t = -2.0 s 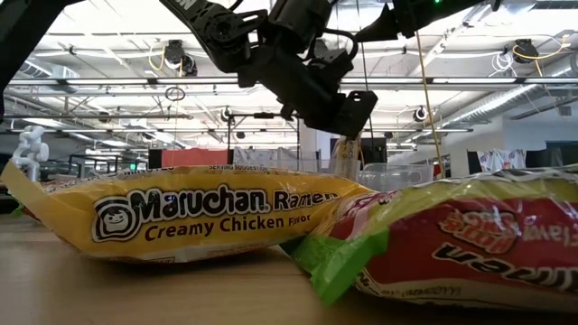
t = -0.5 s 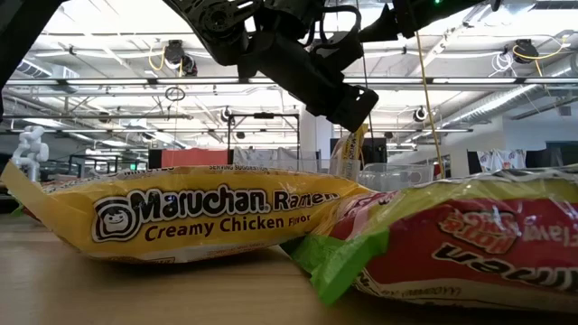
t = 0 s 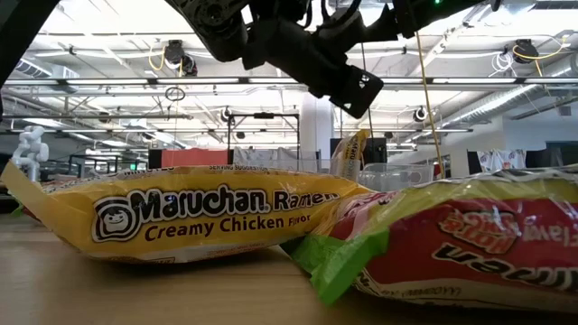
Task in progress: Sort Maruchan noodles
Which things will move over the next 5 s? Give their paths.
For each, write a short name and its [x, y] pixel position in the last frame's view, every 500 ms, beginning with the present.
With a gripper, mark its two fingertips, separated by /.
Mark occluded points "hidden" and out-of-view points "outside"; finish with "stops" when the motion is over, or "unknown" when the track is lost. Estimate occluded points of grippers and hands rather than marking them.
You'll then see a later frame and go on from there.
robot's left gripper: [360, 93]/[364, 96] [324, 55]/[328, 57] [268, 39]/[271, 40] [250, 30]/[252, 31] [234, 33]/[236, 34] [227, 33]/[229, 33] stops
robot's right gripper: [353, 39]/[355, 39] [386, 39]/[387, 39] [435, 78]/[431, 79] [451, 84]/[447, 88] [475, 94]/[470, 102] [502, 132]/[492, 137] [508, 180]/[494, 179] [486, 189]/[473, 185] [477, 196]/[466, 191] [494, 212]/[482, 206] [478, 209]/[471, 204]

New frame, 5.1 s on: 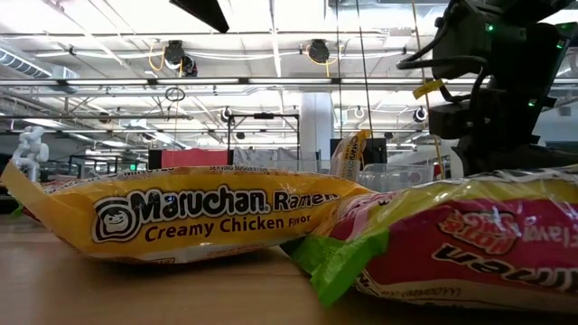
robot's right gripper: [473, 207]/[471, 206] [470, 209]/[469, 208] [474, 212]/[465, 205] [482, 219]/[474, 212] [475, 220]/[474, 220] [457, 195]/[457, 195] [473, 201]/[471, 200] [492, 219]/[481, 213] [471, 207]/[463, 200] [480, 216]/[475, 212] [478, 218]/[476, 216]

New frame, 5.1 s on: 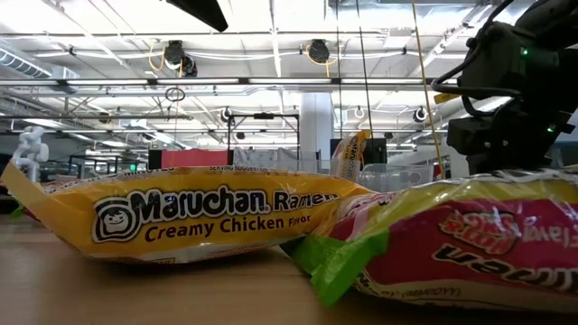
black noodle packet with white label: hidden hidden hidden [501, 188] [494, 173] [469, 157] [464, 140] [452, 124] [419, 109] [398, 102] [397, 110]
robot's right gripper: [477, 218]/[477, 217] [472, 207]/[472, 207] [472, 179]/[472, 179] [469, 152]/[469, 152] [470, 132]/[470, 132] [449, 111]/[449, 111] [447, 95]/[447, 95] [443, 80]/[443, 80] [409, 64]/[409, 64] [393, 62]/[393, 62] [391, 74]/[391, 74]

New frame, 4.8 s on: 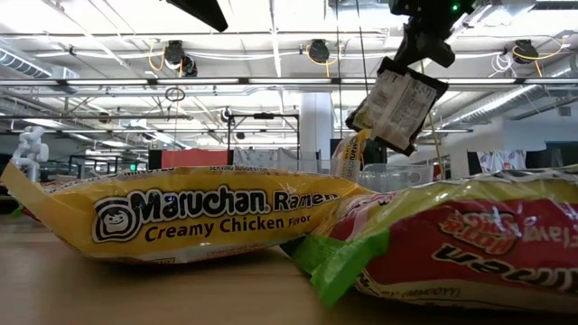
black noodle packet with white label: [397, 107] [397, 116] [403, 123] [409, 130] [415, 138] [419, 147] [424, 155] [424, 165] stops
clear plastic bin: [399, 188] [399, 188] [400, 188] [401, 188] [406, 188] [412, 188] [418, 188] stops
robot's right gripper: [393, 69]/[393, 69] [390, 79]/[390, 79] [401, 89]/[401, 89] [404, 94]/[404, 94] [410, 100]/[410, 100] [420, 120]/[420, 120] [412, 120]/[412, 120] [412, 129]/[412, 129] [411, 135]/[411, 135] stops

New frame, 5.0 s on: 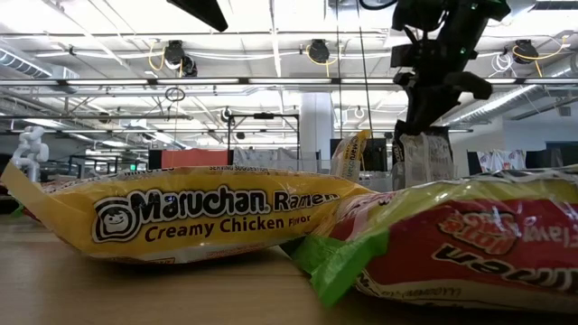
black noodle packet with white label: [424, 169] [422, 178] [420, 187] [418, 194] stops
robot's right gripper: [413, 134]/[408, 132] [407, 128]/[404, 125] [402, 121]/[398, 117] [395, 118]/[393, 115] [382, 122]/[382, 121] [378, 154]/[380, 154] [388, 166]/[390, 166] [394, 168]/[396, 169] [392, 168]/[394, 169] [397, 181]/[397, 182] [382, 199]/[383, 199]

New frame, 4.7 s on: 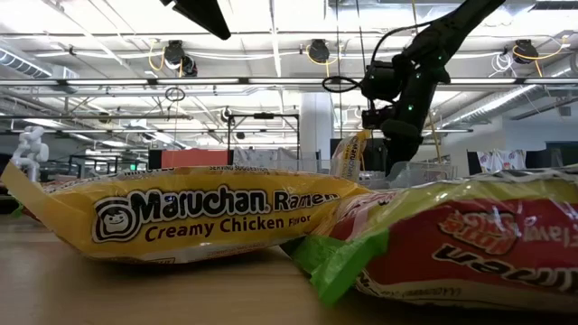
black noodle packet with white label: [418, 194] [415, 194] [412, 194] [415, 194] [415, 194] [415, 194] [413, 194] [410, 194] [410, 194] [400, 188] [397, 168]
robot's right gripper: [388, 181]/[389, 182] [384, 199]/[385, 198] [381, 199]/[381, 199] [380, 188]/[380, 188] [376, 174]/[376, 174] [377, 174]/[377, 174] [380, 185]/[380, 185] [389, 202]/[389, 201] [386, 197]/[386, 197] [384, 176]/[384, 176] [382, 154]/[382, 154]

